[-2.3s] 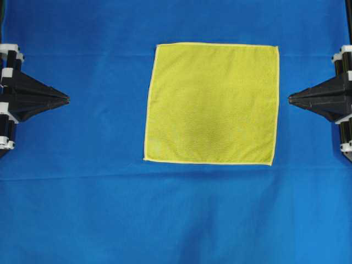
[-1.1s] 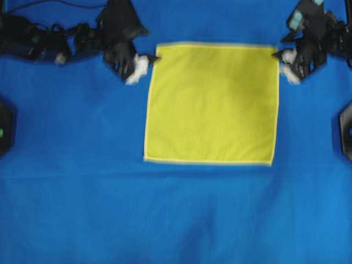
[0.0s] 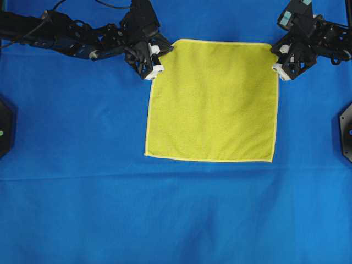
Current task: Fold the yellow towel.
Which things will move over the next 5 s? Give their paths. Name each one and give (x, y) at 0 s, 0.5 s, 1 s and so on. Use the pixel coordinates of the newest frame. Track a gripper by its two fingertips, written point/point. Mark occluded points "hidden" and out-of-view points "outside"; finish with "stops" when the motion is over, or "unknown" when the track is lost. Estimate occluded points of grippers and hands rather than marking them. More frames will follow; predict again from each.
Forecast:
yellow towel: (213, 101) (213, 100) (212, 108) (211, 124) (210, 127) (210, 127) (210, 127) (210, 127) (210, 127) (212, 121) (216, 111)
robot's left gripper: (168, 42)/(170, 45) (170, 32)/(172, 36) (170, 56)/(171, 60) (167, 115)/(167, 119) (166, 134)/(166, 138) (167, 126)/(165, 146) (165, 115)/(162, 140) (170, 91)/(170, 114) (166, 81)/(167, 103) (163, 96)/(163, 100) (165, 93)/(166, 98)
robot's right gripper: (273, 53)/(279, 46) (277, 41)/(283, 32) (274, 60)/(281, 52) (272, 113)/(276, 103) (269, 133)/(272, 123) (262, 151)/(266, 128) (267, 142)/(273, 113) (262, 111)/(273, 86) (260, 109)/(272, 85) (263, 105)/(267, 96) (265, 95)/(270, 86)

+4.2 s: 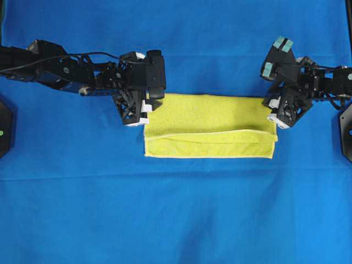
yellow towel: (210, 127) (214, 117) (217, 107) (222, 101) (228, 96) (235, 92) (266, 95) (264, 98) (234, 100) (222, 101) (213, 103)
robot's left gripper: (165, 82)/(167, 103) (164, 96)/(164, 101) (166, 95)/(166, 101) (167, 102)/(167, 108) (209, 149)/(208, 155) (246, 160)/(245, 166) (279, 165)/(278, 171) (285, 163)/(284, 169) (228, 159)/(227, 165) (214, 161)/(214, 166) (206, 141)/(203, 170)
robot's right gripper: (260, 109)/(272, 86) (263, 105)/(267, 96) (271, 85)/(276, 75) (275, 78)/(281, 68) (264, 35)/(271, 25) (234, 13)/(240, 3) (264, 16)/(271, 7) (263, 27)/(270, 18) (208, 34)/(214, 25) (201, 35)/(206, 26) (197, 45)/(211, 18)

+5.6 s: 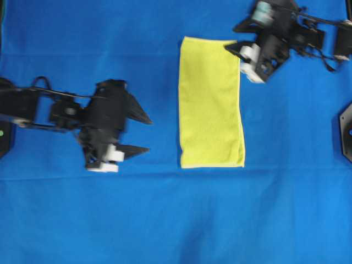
yellow towel: (211, 103) (211, 103) (211, 103) (211, 103) (211, 103) (211, 102) (211, 100) (212, 97) (212, 112) (212, 122) (212, 127)
robot's left gripper: (159, 121)/(155, 154) (106, 76)/(106, 112) (113, 72)/(114, 107) (153, 34)/(163, 62) (179, 21)/(191, 44) (192, 31)/(196, 39) (191, 36)/(193, 40) (192, 28)/(194, 33) (193, 64)/(194, 69) (191, 125)/(191, 130) (189, 146)/(188, 151)
robot's right gripper: (220, 52)/(235, 23) (264, 71)/(275, 39) (264, 74)/(275, 43) (243, 52)/(259, 26) (227, 55)/(242, 32) (230, 50)/(239, 38) (232, 48)/(238, 40) (233, 39)/(240, 30) (238, 67)/(243, 58) (239, 120)/(243, 110) (239, 139)/(242, 128)

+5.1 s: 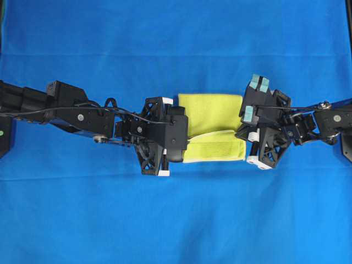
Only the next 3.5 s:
robot's left gripper: (189, 146)/(188, 151) (192, 140)/(189, 161) (183, 146)/(179, 168) (136, 126)/(130, 152) (69, 104)/(64, 130) (59, 102)/(56, 127) stops
robot's right gripper: (238, 139)/(242, 128) (231, 152)/(239, 123) (236, 159)/(243, 127) (272, 130)/(277, 93) (304, 120)/(307, 85) (303, 113)/(307, 81) stops

